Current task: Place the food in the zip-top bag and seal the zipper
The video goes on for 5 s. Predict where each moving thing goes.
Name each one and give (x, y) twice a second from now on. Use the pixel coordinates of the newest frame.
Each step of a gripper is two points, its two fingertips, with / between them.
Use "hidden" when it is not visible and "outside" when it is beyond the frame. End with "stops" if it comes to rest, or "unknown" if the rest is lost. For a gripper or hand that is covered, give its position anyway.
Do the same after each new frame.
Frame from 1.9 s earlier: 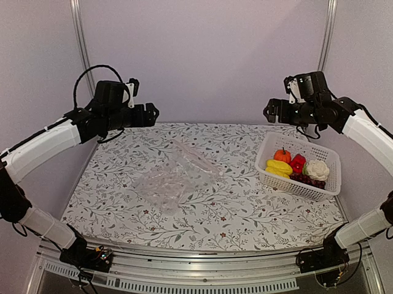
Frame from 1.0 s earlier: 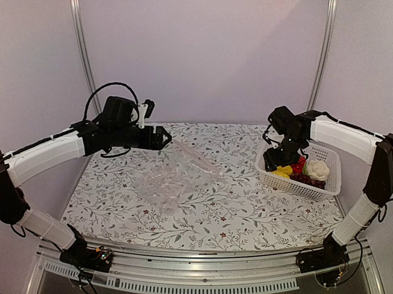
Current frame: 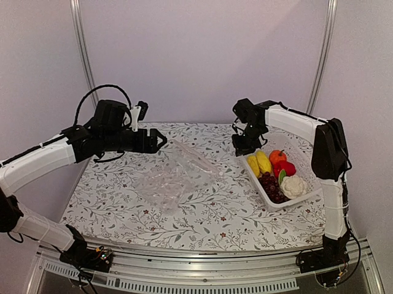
clear zip-top bag: (177, 177) (177, 177) (177, 177) (177, 177) (179, 175) (181, 174) (183, 175) (183, 177) (180, 177) (184, 162) (177, 172)
robot's left gripper: (148, 140)/(166, 141) (145, 153)/(164, 152) (140, 169)/(158, 167) (138, 184)/(156, 181) (142, 195)/(158, 193) (146, 198)/(161, 195) (147, 194)/(160, 190) (137, 182)/(147, 178) (136, 179)/(143, 176) (125, 136)/(137, 130) (142, 152)/(155, 147)
robot's right gripper: (237, 155)/(241, 155) (229, 136)/(239, 136) (205, 149)/(210, 148) (190, 160)/(197, 159) (190, 159)/(197, 158) (191, 154)/(199, 151) (198, 161)/(198, 161) (197, 152)/(197, 152) (192, 156)/(192, 156) (196, 142)/(196, 142) (195, 148)/(202, 154)

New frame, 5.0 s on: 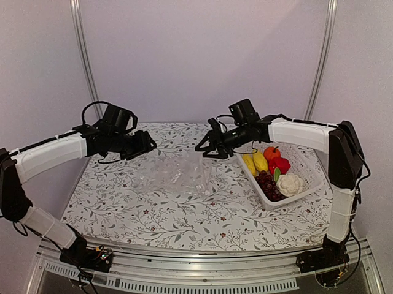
clear zip-top bag: (177, 173) (178, 178) (177, 181) (179, 176) (187, 162) (195, 154) (198, 150) (202, 158) (201, 155) (200, 145) (177, 138)
robot's left gripper: (144, 151)/(156, 146) (189, 154)/(205, 153) (198, 180)/(211, 182) (198, 176)/(198, 176) (197, 147)/(197, 147) (203, 147)/(203, 147) (199, 137)/(204, 137) (201, 143)/(214, 145) (203, 147)/(203, 147) (189, 138)/(189, 138) (169, 135)/(169, 135)
robot's right gripper: (197, 149)/(204, 155) (225, 145)/(235, 150) (247, 145)/(258, 150) (246, 147)/(257, 152) (214, 146)/(226, 150) (216, 129)/(229, 135) (223, 150)/(223, 150) (219, 148)/(219, 148) (224, 145)/(224, 145) (230, 147)/(233, 148) (232, 124)/(244, 130)

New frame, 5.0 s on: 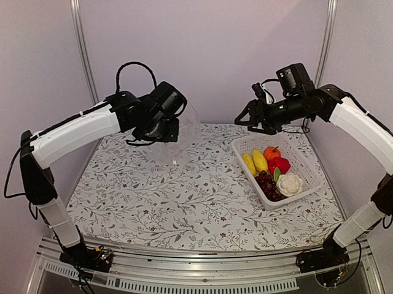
clear zip-top bag: (176, 138) (162, 138) (178, 147) (183, 152) (186, 153) (203, 128) (203, 130) (203, 131) (204, 133) (203, 137) (205, 137)
yellow toy corn: (260, 161) (260, 161) (260, 161) (260, 155) (263, 123) (219, 110) (220, 108) (207, 140) (198, 157) (198, 161) (201, 161)
robot's left gripper: (167, 133)/(167, 133) (156, 134)/(156, 134) (170, 145)/(170, 145) (178, 150)/(178, 150) (183, 149)/(183, 149) (202, 126)/(202, 126) (205, 122)/(205, 122) (199, 124)/(199, 124) (196, 128)/(196, 128) (189, 126)/(197, 125) (194, 134)/(205, 133)
robot's right gripper: (236, 123)/(248, 129) (262, 151)/(270, 152) (255, 160)/(266, 160) (253, 160)/(265, 161) (257, 122)/(267, 126) (214, 104)/(223, 108) (214, 106)/(225, 109) (205, 104)/(225, 109) (211, 101)/(232, 104) (218, 119)/(218, 119) (214, 115)/(214, 115)

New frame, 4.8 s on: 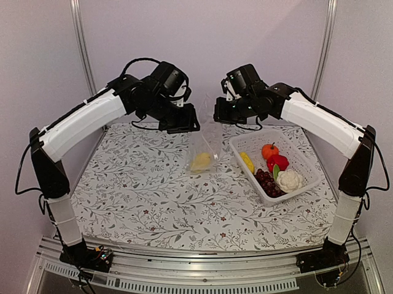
clear zip-top bag: (205, 137) (206, 137) (188, 130) (177, 130) (184, 135) (187, 138) (191, 138) (202, 132) (207, 133) (193, 136) (186, 137)
yellow toy corn: (201, 162) (202, 161) (176, 152) (164, 154) (174, 159) (176, 163) (179, 163) (192, 159) (199, 157) (189, 158) (183, 157)
yellow toy corn: (247, 162) (247, 162) (247, 162) (247, 162) (247, 162) (247, 162) (252, 139) (237, 96) (218, 100) (193, 149) (182, 168)
robot's left gripper: (189, 130)/(199, 129) (194, 140)/(202, 139) (181, 125)/(181, 125) (161, 124)/(161, 124) (170, 132)/(170, 132) (172, 133)/(172, 133) (178, 132)/(178, 132) (190, 126)/(190, 126) (197, 122)/(197, 122) (191, 118)/(191, 118) (175, 121)/(175, 121)
robot's right gripper: (216, 116)/(216, 116) (212, 114)/(212, 114) (217, 110)/(224, 114) (248, 121)/(256, 126) (242, 149)/(252, 152) (242, 160)/(252, 161) (249, 141)/(255, 142) (241, 83)/(247, 85) (215, 80)/(221, 79) (215, 83)/(235, 81) (260, 94)/(278, 98)

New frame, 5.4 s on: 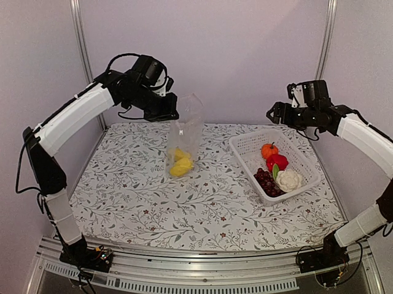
clear zip-top bag: (185, 136) (188, 139) (190, 141) (192, 143) (193, 143) (196, 144) (200, 145) (202, 146) (204, 147) (176, 129) (153, 132)
yellow toy corn: (182, 156) (182, 159) (183, 160) (183, 160) (183, 160) (185, 161) (186, 162) (189, 162) (192, 162) (169, 153) (145, 153)
yellow toy corn: (181, 167) (182, 170) (184, 171) (184, 171) (185, 171) (185, 172) (185, 172) (186, 173) (187, 174) (173, 163) (152, 163)
red toy bell pepper: (277, 163) (277, 163) (277, 163) (275, 162) (274, 156) (252, 135) (227, 116) (210, 119) (203, 148) (168, 138) (143, 137)
robot's left gripper: (177, 117)/(177, 117) (181, 120)/(181, 120) (184, 123)/(184, 123) (187, 127)/(187, 127) (188, 127)/(188, 127) (192, 128)/(192, 128) (198, 127)/(198, 127) (202, 127)/(202, 127) (196, 120)/(196, 120) (173, 112)/(173, 112) (164, 111)/(164, 111)
robot's right gripper: (268, 114)/(285, 119) (272, 147)/(291, 153) (271, 157)/(291, 162) (267, 159)/(286, 163) (268, 151)/(285, 155) (252, 119)/(269, 122) (221, 88)/(238, 90) (208, 106)/(225, 107) (212, 107)/(233, 108) (255, 104)/(274, 110) (269, 129)/(286, 134)

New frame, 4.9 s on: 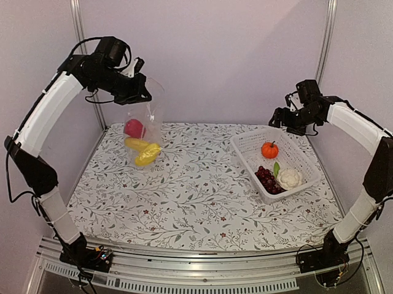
clear zip-top bag: (144, 124) (176, 157) (176, 157) (175, 157) (174, 156) (179, 158) (185, 159) (192, 158) (203, 157) (205, 152) (209, 137)
yellow toy corn: (138, 145) (167, 178) (166, 178) (165, 178) (165, 178) (168, 177) (172, 177) (180, 178) (194, 179) (198, 174) (217, 160)
yellow toy corn: (147, 154) (167, 189) (167, 189) (167, 189) (166, 189) (170, 189) (174, 189) (181, 189) (196, 191) (201, 186) (213, 170)
red toy bell pepper: (134, 129) (168, 161) (164, 162) (163, 162) (161, 162) (165, 162) (169, 162) (177, 163) (193, 165) (199, 160) (219, 144)
small orange toy pumpkin: (270, 150) (270, 150) (270, 150) (270, 150) (270, 150) (268, 136) (254, 115) (224, 120) (204, 153) (203, 166) (210, 155)
robot's left gripper: (151, 100)/(151, 100) (184, 132)/(184, 132) (185, 134)/(185, 134) (183, 133)/(183, 133) (180, 134)/(180, 134) (195, 132)/(195, 132) (208, 138)/(208, 138) (202, 131)/(202, 131) (200, 132)/(200, 132) (198, 135)/(198, 135) (179, 123)/(179, 123)
robot's right gripper: (270, 124)/(287, 130) (266, 141)/(284, 146) (263, 143)/(282, 146) (262, 145)/(279, 147) (263, 148)/(277, 149) (263, 142)/(278, 142) (246, 104)/(260, 105) (215, 108)/(228, 111) (204, 114)/(223, 117) (218, 129)/(231, 130) (225, 106)/(225, 106)

